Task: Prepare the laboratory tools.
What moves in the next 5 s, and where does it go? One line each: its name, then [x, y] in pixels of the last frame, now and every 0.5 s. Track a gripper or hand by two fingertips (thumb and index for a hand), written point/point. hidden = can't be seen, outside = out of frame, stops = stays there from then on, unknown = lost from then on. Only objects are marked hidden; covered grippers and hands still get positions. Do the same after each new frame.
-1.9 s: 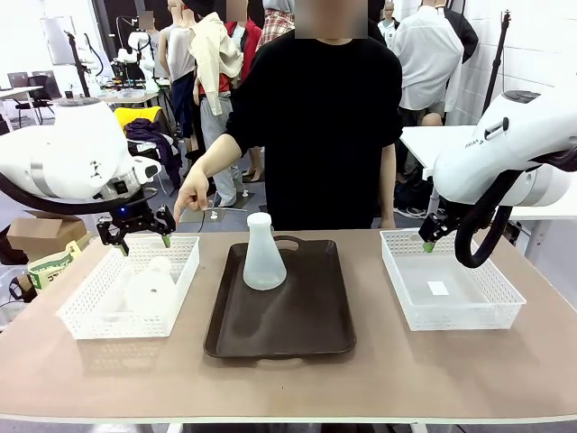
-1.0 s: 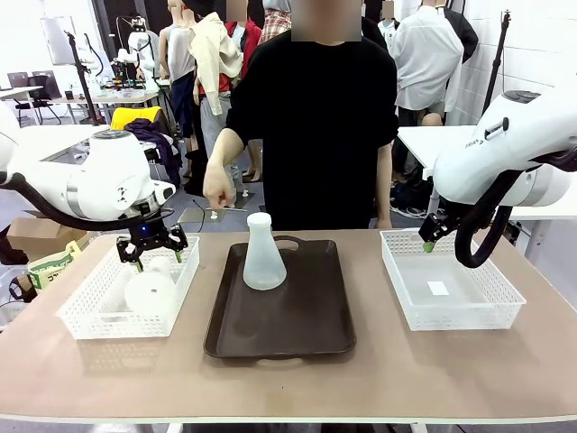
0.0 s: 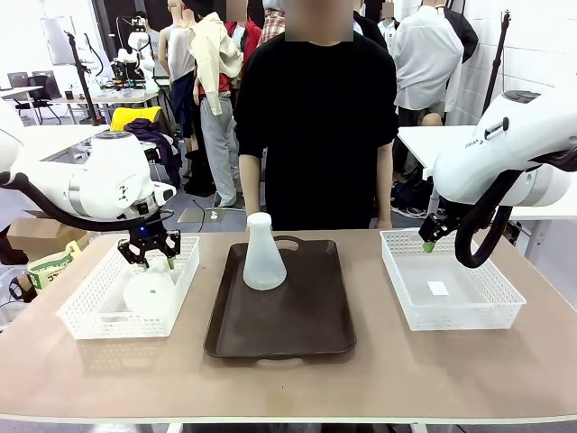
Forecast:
translucent plastic conical flask: [151, 289] [151, 289] [151, 289] [151, 289] [151, 289] [151, 289] [148, 284] [145, 274] [142, 267] [142, 273] [142, 274]
hand on the right: [378, 233]/[383, 240] [377, 232]/[382, 239] [375, 232]/[380, 239] [375, 232]/[380, 239] [375, 232]/[380, 239] [374, 233]/[380, 240] [364, 222]/[371, 229] [348, 204]/[356, 210] [332, 192]/[339, 199] [319, 203]/[318, 221] [315, 216]/[316, 246]
robot's left gripper: [171, 268]/[149, 272] [170, 269]/[149, 273] [170, 269]/[149, 273] [170, 269]/[149, 273] [170, 269]/[149, 273] [170, 269]/[149, 273] [169, 269]/[148, 273] [152, 248]/[129, 251] [147, 231]/[124, 236] [149, 236]/[127, 241] [150, 238]/[128, 242]

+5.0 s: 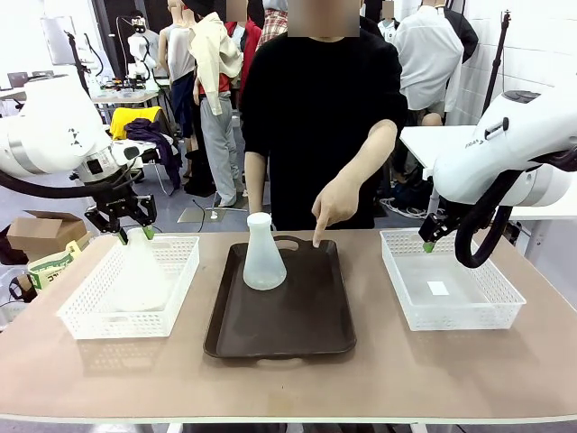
translucent plastic conical flask: [142, 274] [142, 275] [142, 274] [150, 258] [148, 250] [158, 253] [168, 257] [171, 255] [189, 253] [219, 274] [248, 294]
hand on the left: [260, 231]/[254, 237] [257, 230]/[252, 236] [252, 229]/[245, 235] [248, 228]/[241, 235] [246, 228]/[238, 235] [245, 228]/[238, 235] [244, 228]/[237, 235] [245, 228]/[237, 235] [246, 229]/[239, 236] [247, 231]/[240, 238] [247, 233]/[240, 240]
hand on the right: [315, 216]/[316, 246] [317, 217]/[320, 248] [320, 219]/[322, 248] [322, 220]/[325, 248] [323, 220]/[326, 247] [324, 220]/[326, 247] [325, 220]/[326, 247] [323, 221]/[323, 250] [324, 218]/[323, 245] [329, 209]/[328, 228] [333, 200]/[334, 211]
robot's left gripper: [150, 238]/[128, 242] [150, 240]/[128, 244] [151, 240]/[130, 245] [150, 220]/[133, 224] [142, 217]/[130, 217] [142, 204]/[139, 204] [153, 218]/[151, 217] [154, 217]/[153, 215] [172, 213]/[174, 206] [221, 225]/[221, 214] [256, 265]/[259, 248]

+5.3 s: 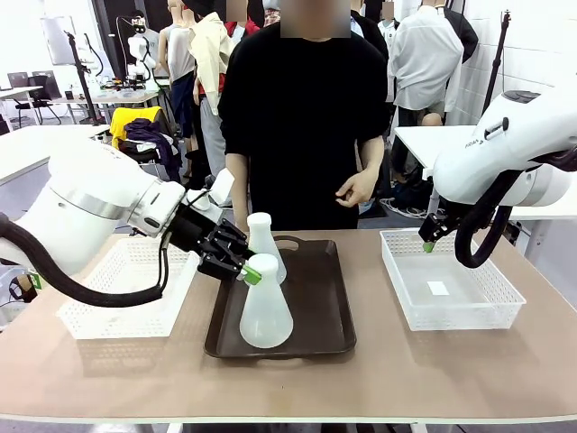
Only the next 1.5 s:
hand on the left: [247, 235]/[241, 242] [245, 236]/[239, 243] [241, 239]/[235, 246] [236, 242]/[230, 249]
hand on the right: [336, 194]/[337, 200] [350, 218]/[351, 225] [351, 233]/[353, 240] [346, 237]/[349, 245]
robot's left gripper: [260, 279]/[263, 261] [258, 278]/[261, 257] [249, 272]/[252, 245] [245, 273]/[249, 247]

